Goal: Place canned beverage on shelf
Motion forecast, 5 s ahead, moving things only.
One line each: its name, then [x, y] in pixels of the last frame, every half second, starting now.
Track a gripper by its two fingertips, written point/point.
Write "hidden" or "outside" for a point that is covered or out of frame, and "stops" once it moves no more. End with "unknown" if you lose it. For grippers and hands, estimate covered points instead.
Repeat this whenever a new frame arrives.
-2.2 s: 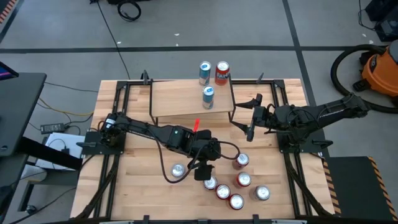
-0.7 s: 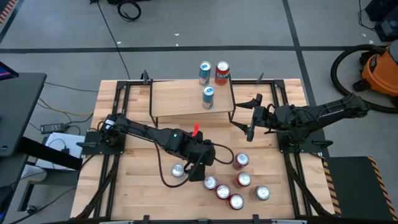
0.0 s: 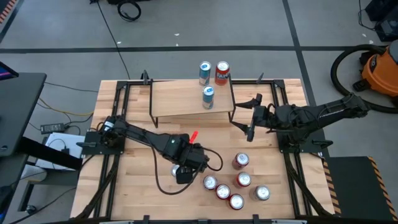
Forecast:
silver soda can: [178, 170] [178, 170] [178, 170] [178, 170] hidden hidden hidden hidden [183, 129] [183, 108] [183, 92]
robot's left gripper: [187, 154]/[188, 168] [185, 154]/[186, 171] [180, 156]/[182, 173] [182, 159]/[183, 176] [179, 162]/[179, 178] [179, 163]/[179, 179] [179, 163]/[177, 176] [182, 145]/[180, 158] [181, 118]/[181, 131] [182, 100]/[182, 113] [182, 83]/[183, 95]

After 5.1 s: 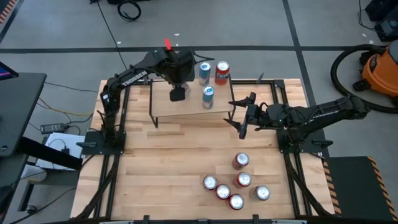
silver soda can: [183, 89] [183, 83] [184, 84] [184, 83] [183, 82] [183, 80] [186, 79] stops
robot's left gripper: [181, 80]/[182, 92] [181, 72]/[182, 84] [180, 74]/[181, 87] [181, 76]/[182, 88] [182, 75]/[183, 89] [182, 72]/[184, 86] [186, 72]/[187, 86] [188, 72]/[189, 86] [187, 71]/[189, 87] [187, 70]/[188, 86] [187, 66]/[187, 83]

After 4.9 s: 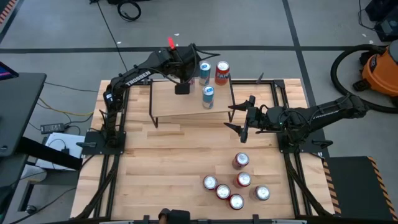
robot's left gripper: [187, 67]/[187, 83] [188, 64]/[188, 81] [187, 63]/[188, 80] [188, 62]/[189, 78] [188, 67]/[190, 83] [189, 68]/[190, 84] [188, 68]/[189, 85] [187, 99]/[189, 116] [195, 138]/[194, 157] [211, 162]/[207, 181] [217, 170]/[212, 188]
robot's right gripper: [224, 122]/[228, 107] [224, 122]/[228, 107] [224, 123]/[228, 107] [224, 124]/[228, 108] [224, 123]/[228, 108] [224, 123]/[228, 108] [224, 123]/[228, 108] [230, 132]/[232, 115] stops

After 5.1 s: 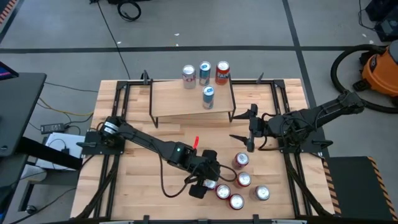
red soda can with dark print: [210, 182] [210, 182] [210, 182] [210, 182] hidden hidden hidden [179, 109] [174, 88] [173, 80] [173, 80]
robot's left gripper: [217, 171]/[211, 189] [217, 175]/[211, 193] [214, 176]/[208, 193] [213, 176]/[209, 190] [205, 167]/[201, 181] [196, 149]/[194, 164] [187, 123]/[188, 138] [180, 97]/[182, 111] [170, 78]/[174, 90] [168, 70]/[172, 81] [172, 71]/[175, 82]

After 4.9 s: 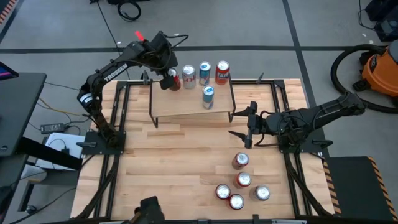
robot's left gripper: [172, 71]/[175, 82] [172, 72]/[176, 82] [173, 70]/[177, 84] [174, 68]/[179, 82] [176, 57]/[181, 73] [184, 80]/[186, 97] [189, 102]/[190, 120] [198, 127]/[197, 146] [211, 151]/[207, 170] [223, 171]/[217, 189] [227, 181]/[220, 200]

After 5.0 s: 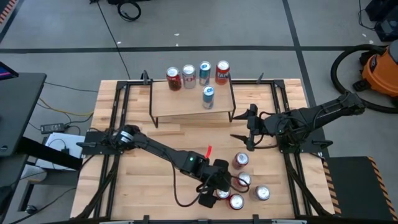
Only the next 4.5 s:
red soda can: [223, 192] [223, 192] [223, 192] [223, 192] [217, 189] hidden hidden hidden hidden [168, 96]
robot's left gripper: [227, 181]/[220, 200] [229, 181]/[222, 200] [228, 184]/[222, 202] [228, 186]/[222, 201] [222, 184]/[217, 198] [210, 168]/[206, 182] [201, 143]/[199, 158] [191, 119]/[192, 135] [177, 93]/[179, 108] [165, 83]/[170, 97]

